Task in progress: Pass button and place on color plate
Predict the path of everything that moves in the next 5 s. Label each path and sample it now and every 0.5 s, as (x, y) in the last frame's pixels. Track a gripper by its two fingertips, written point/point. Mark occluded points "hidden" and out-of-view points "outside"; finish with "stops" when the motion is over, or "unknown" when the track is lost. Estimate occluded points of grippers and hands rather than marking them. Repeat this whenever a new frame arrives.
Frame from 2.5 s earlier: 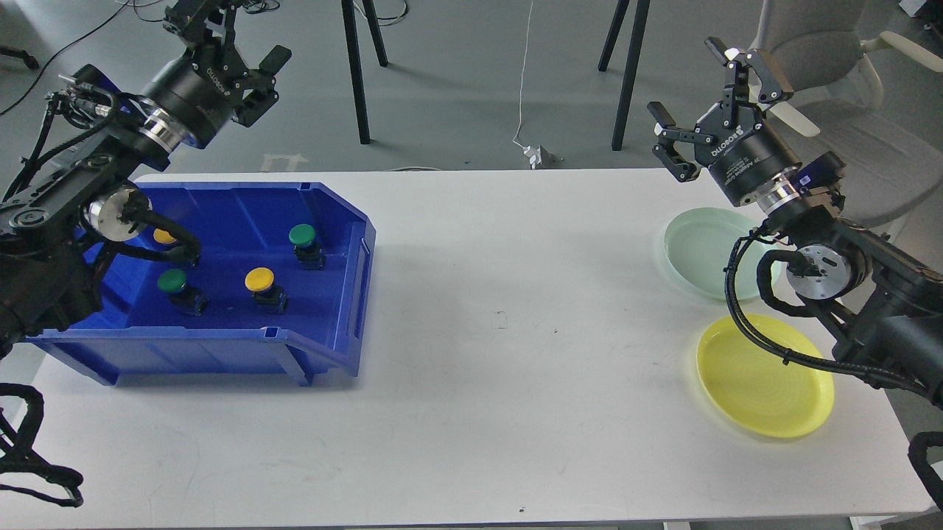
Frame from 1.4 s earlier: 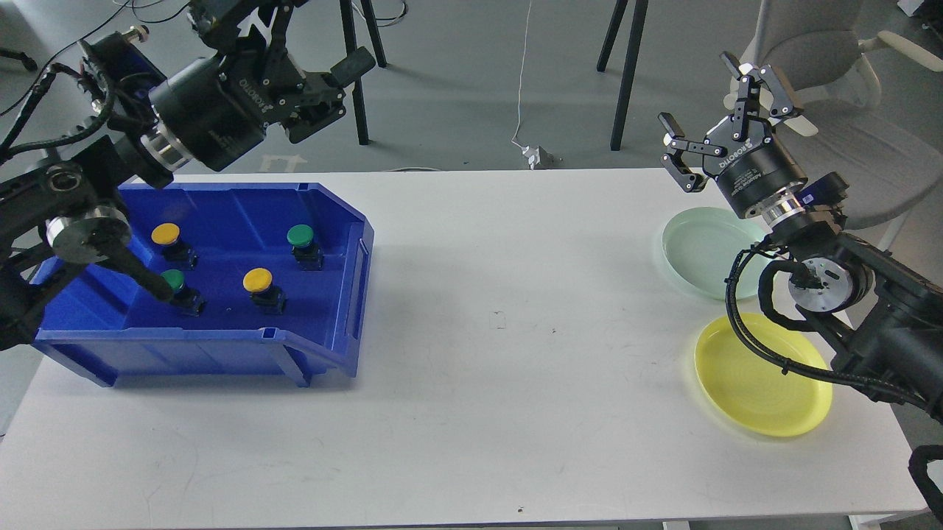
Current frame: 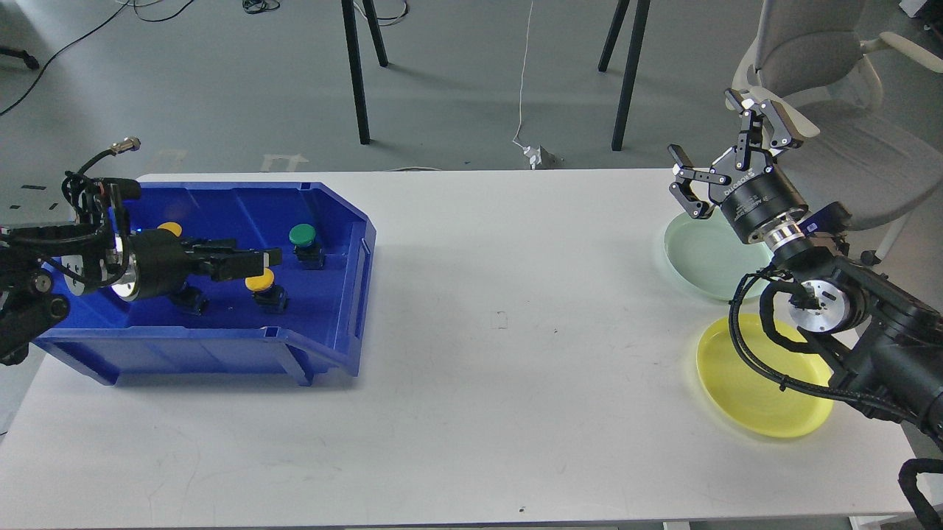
yellow push button: (265, 290) (265, 290) (265, 290) (265, 290) (268, 289) (269, 290) (265, 284) (322, 234) (459, 176) (553, 150) (554, 150)
robot's left gripper: (271, 256)/(229, 251) (283, 267)/(240, 259) (291, 269)/(247, 260) (286, 278)/(241, 269) (278, 283)/(245, 276) (277, 281)/(258, 276) (272, 277)/(260, 275) (255, 215)/(243, 214) (404, 53)/(402, 67) (538, 125)/(536, 141) (537, 124)/(535, 141)
robot's right gripper: (727, 91)/(674, 142) (729, 102)/(676, 152) (730, 108)/(678, 158) (730, 109)/(678, 159) (729, 111)/(677, 160) (730, 112)/(678, 161) (729, 112)/(677, 161) (733, 108)/(680, 156) (755, 91)/(700, 141) (733, 87)/(683, 150) (668, 136)/(669, 170)

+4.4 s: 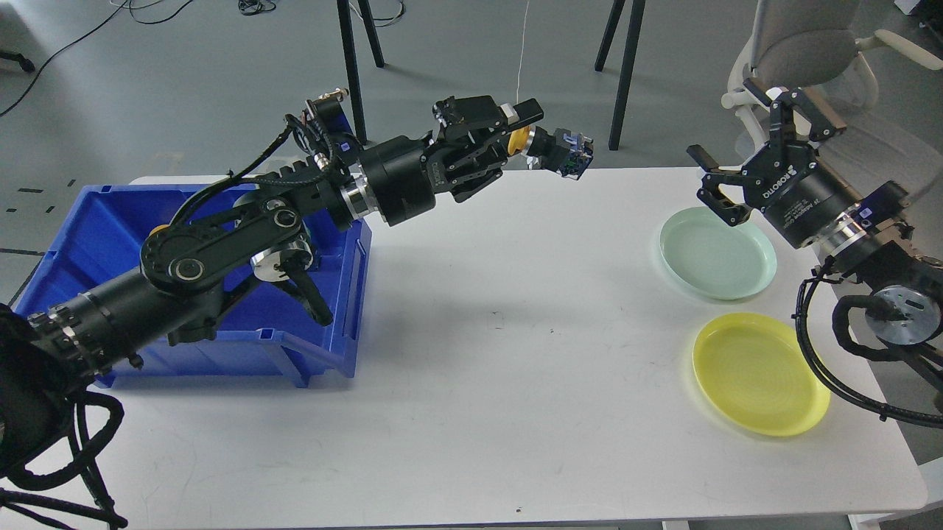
yellow push button: (553, 150) (554, 150) (554, 150) (554, 150) (554, 150) (554, 150) (551, 146) (553, 140) (609, 147) (780, 283) (778, 346)
robot's left gripper: (536, 125)/(535, 141) (537, 124)/(535, 141) (537, 124)/(535, 141) (537, 124)/(536, 141) (537, 124)/(536, 141) (537, 124)/(535, 142) (535, 120)/(533, 141) (528, 111)/(524, 159) (524, 105)/(522, 158) stops
robot's right gripper: (745, 82)/(693, 144) (666, 127)/(661, 167) (621, 166)/(600, 220) (587, 139)/(549, 198) (594, 115)/(554, 172) (578, 119)/(548, 160) (571, 124)/(554, 147) (571, 120)/(556, 140) (625, 133)/(609, 152) (791, 264)/(778, 279) (791, 338)/(782, 354)

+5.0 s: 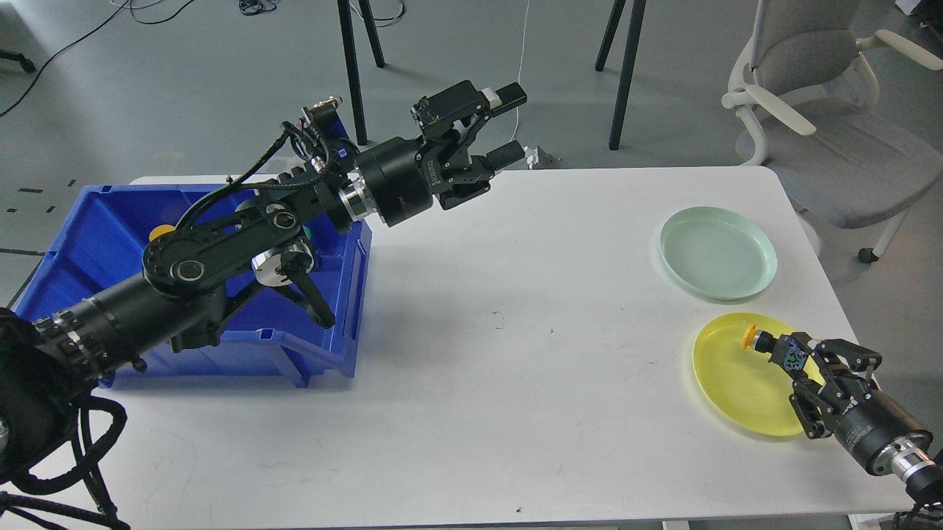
robot's left gripper: (519, 104)/(519, 159) (519, 104)/(519, 158) (519, 104)/(519, 158) (491, 86)/(495, 144) (271, 82)/(279, 137) (216, 196)/(175, 203) (195, 259)/(145, 258) (190, 272)/(139, 272) (197, 279)/(148, 280) (192, 281)/(150, 283) (187, 283)/(164, 283)
robot's right gripper: (790, 339)/(781, 355) (787, 342)/(768, 374) (783, 334)/(762, 368) (810, 260)/(768, 297) (816, 78)/(745, 118) (798, 78)/(726, 119) (795, 98)/(725, 138) (794, 102)/(723, 142) (796, 105)/(725, 146) stops

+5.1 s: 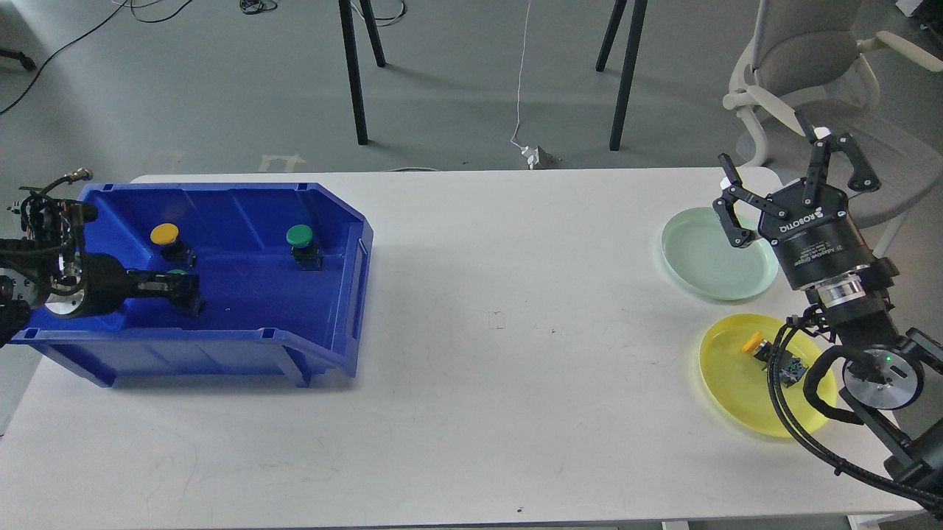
green push button: (183, 292) (183, 292) (187, 251) (307, 112) (549, 158) (563, 162) stops
robot's left gripper: (187, 285)/(164, 285) (186, 284)/(168, 283) (188, 240)/(171, 241) (276, 77)/(271, 90) (543, 151)/(543, 170) (541, 144)/(542, 164) stops
robot's right gripper: (798, 111)/(727, 151) (795, 113)/(724, 153) (796, 114)/(725, 153) (799, 103)/(727, 142) (708, 119)/(656, 168) (603, 131)/(567, 187) (612, 125)/(573, 184) (602, 128)/(564, 185) (591, 129)/(559, 181) (579, 139)/(557, 175) (572, 144)/(558, 168)

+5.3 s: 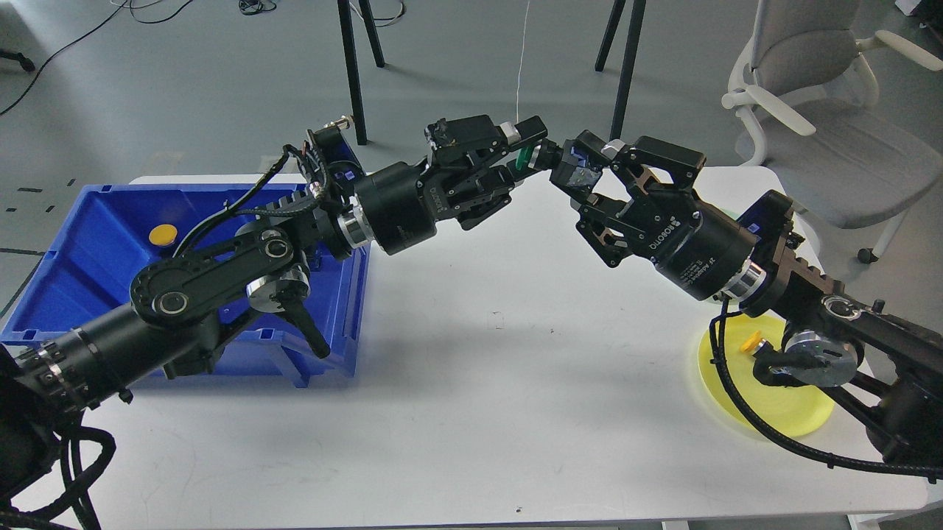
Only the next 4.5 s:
green push button: (560, 160) (611, 164) (681, 169) (746, 182) (762, 217) (747, 226) (742, 234) (734, 233) stops
robot's left gripper: (539, 136)/(541, 177) (535, 132)/(538, 179) (534, 131)/(538, 180) (534, 131)/(537, 180) (534, 131)/(538, 180) (533, 132)/(537, 181) (533, 133)/(537, 182) (533, 133)/(537, 182) (504, 109)/(514, 164) (243, 29)/(267, 84)
robot's right gripper: (571, 145)/(558, 166) (573, 148)/(562, 167) (664, 134)/(650, 151) (774, 181)/(764, 194) (768, 217)/(762, 230) (754, 223)/(749, 238) (750, 222)/(742, 246) (752, 219)/(742, 249) (724, 151)/(700, 189) (701, 20)/(634, 76)

